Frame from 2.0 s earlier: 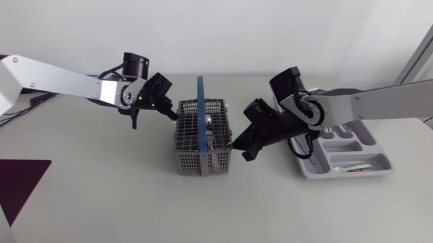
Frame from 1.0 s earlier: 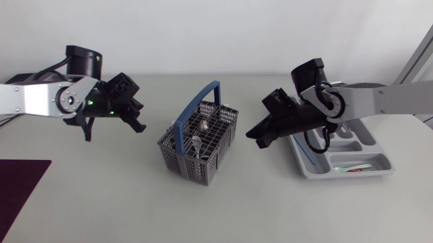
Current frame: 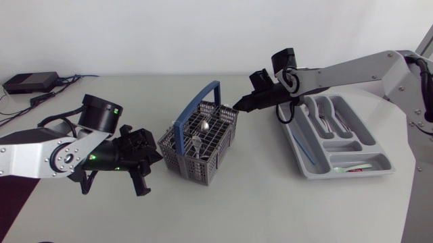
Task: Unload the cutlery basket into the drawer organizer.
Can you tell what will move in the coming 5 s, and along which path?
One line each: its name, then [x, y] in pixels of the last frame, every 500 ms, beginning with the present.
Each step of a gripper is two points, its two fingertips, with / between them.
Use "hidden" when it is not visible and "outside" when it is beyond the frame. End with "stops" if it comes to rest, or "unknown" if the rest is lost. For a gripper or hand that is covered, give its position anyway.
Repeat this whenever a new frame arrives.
round metal spoon: [197, 151] [196, 151] [177, 148] [166, 146] [166, 146] [166, 146] [166, 146] [166, 146] [166, 146] [165, 144] [158, 137]
metal fork: [202, 155] [200, 157] [188, 146] [180, 140] stops
robot's left gripper: [162, 163]/[163, 168] [166, 162]/[168, 168] [166, 146]/[168, 151] [165, 133]/[167, 137] [137, 139]/[139, 145] [142, 134]/[144, 160] [153, 129]/[146, 162] [164, 134]/[153, 157] [164, 139]/[159, 149] [162, 139]/[159, 144] [151, 126]/[149, 131]
robot's right gripper: [233, 109]/[233, 109] [234, 117]/[234, 117] [240, 131]/[240, 131] [241, 138]/[241, 138] [249, 135]/[249, 135] [240, 157]/[251, 143] [237, 168]/[250, 147] [237, 168]/[249, 146] [237, 171]/[249, 148] [238, 175]/[250, 152] [236, 177]/[248, 151]

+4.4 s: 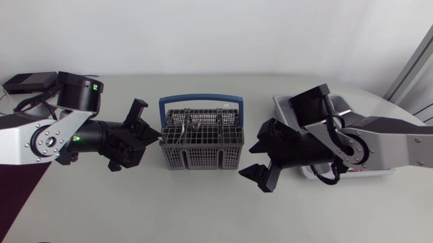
round metal spoon: [166, 145] [159, 138] [152, 132] [154, 127] [194, 130] [233, 133] [249, 136] [250, 137] [265, 140] [289, 143] [313, 146]
robot's left gripper: [162, 140]/[159, 145] [154, 127]/[152, 132] [141, 124]/[139, 131] [143, 108]/[143, 116] [199, 114]/[200, 121] [228, 128]/[231, 132] [228, 129]/[232, 133] [231, 131]/[235, 135] [225, 120]/[242, 136] [187, 81]/[212, 98] [175, 95]/[197, 116]
robot's right gripper: [238, 175]/[250, 152] [236, 177]/[248, 151] [234, 181]/[247, 151] [238, 183]/[254, 150] [246, 162]/[268, 129] [237, 151]/[256, 125] [244, 140]/[251, 131] [246, 138]/[247, 136] [246, 140]/[247, 139] [277, 142]/[277, 141] [307, 150]/[307, 150]

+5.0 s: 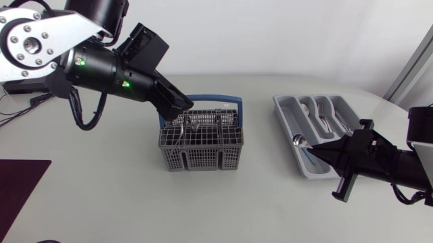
round metal spoon: [313, 146] [327, 151] [341, 156] [352, 160] [350, 165] stops
robot's left gripper: [175, 95]/[197, 116] [171, 104]/[190, 127] [168, 102]/[187, 125] [168, 105]/[187, 128] [166, 113]/[184, 139] [161, 129]/[177, 156] [154, 127]/[171, 152] [156, 127]/[173, 150] [157, 126]/[174, 148] [161, 131]/[177, 152] [164, 133]/[179, 154]
robot's right gripper: [307, 150]/[307, 150] [331, 150]/[331, 150] [349, 159]/[349, 159] [350, 165]/[349, 161] [339, 163]/[339, 150] [279, 156]/[282, 143] [222, 138]/[231, 130] [199, 126]/[210, 122] [185, 120]/[198, 115] [192, 124]/[204, 121] [192, 127]/[202, 124]

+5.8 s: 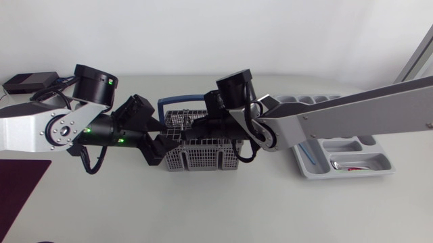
small metal spoon: [190, 129] [190, 129] [189, 129] [187, 122] [195, 109] [269, 113] [323, 135] [347, 154] [349, 158] [350, 163] [351, 165]
robot's left gripper: [167, 133]/[182, 154] [167, 131]/[182, 154] [166, 130]/[181, 153] [167, 136]/[182, 159] [166, 137]/[181, 161] [161, 134]/[178, 158] [161, 129]/[180, 152] [163, 129]/[181, 151] [163, 128]/[182, 150] [163, 127]/[184, 147] [155, 129]/[177, 150]
robot's right gripper: [192, 127]/[193, 127] [193, 129]/[193, 129] [187, 127]/[187, 127] [180, 117]/[180, 117] [189, 104]/[189, 104] [262, 112]/[262, 112] [315, 136]/[315, 136] [338, 155]/[338, 155] [340, 163]/[341, 161] [338, 162]/[352, 143] [304, 159]/[320, 135]

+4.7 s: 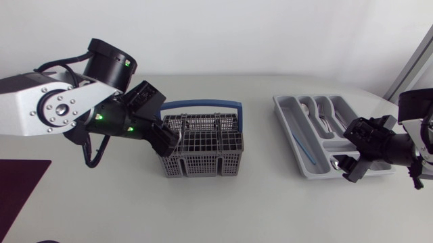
robot's left gripper: [162, 128]/[183, 148] [151, 138]/[172, 160] [143, 145]/[164, 167] [154, 141]/[177, 160] [171, 140]/[195, 158] [179, 134]/[204, 151] [173, 130]/[201, 146] [175, 146]/[202, 156] [175, 149]/[203, 153] [174, 144]/[203, 147] [170, 138]/[196, 141]
robot's right gripper: [333, 159]/[349, 138] [282, 158]/[298, 134] [233, 142]/[253, 120] [225, 145]/[246, 125] [232, 148]/[252, 129] [233, 148]/[254, 130] [235, 155]/[256, 136] [236, 159]/[256, 140] [238, 161]/[257, 141] stops

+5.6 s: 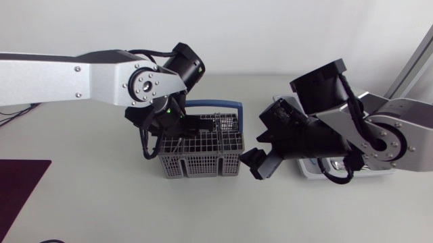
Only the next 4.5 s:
gray cutlery basket with blue handle: [200, 143] [200, 143] [200, 143] [200, 143] [199, 143] [198, 143] [197, 143] [194, 144] stops
metal fork: [177, 146] [177, 146] [177, 146] [177, 146] [176, 145] [176, 144] [176, 142] [175, 136] [174, 127] [173, 120]
robot's left gripper: [175, 139]/[190, 140] [178, 139]/[188, 140] [178, 139]/[187, 140] [180, 140]/[185, 140] [181, 139]/[183, 140] [179, 138]/[182, 138] [178, 139]/[181, 139] [178, 132]/[180, 132] [175, 119]/[178, 119] [177, 110]/[180, 110]
robot's right gripper: [239, 161]/[258, 141] [239, 163]/[259, 144] [239, 165]/[258, 145] [239, 165]/[258, 145] [239, 165]/[258, 145] [236, 167]/[255, 146] [235, 168]/[254, 147] [234, 168]/[253, 147] [231, 170]/[250, 147] [231, 164]/[250, 140]

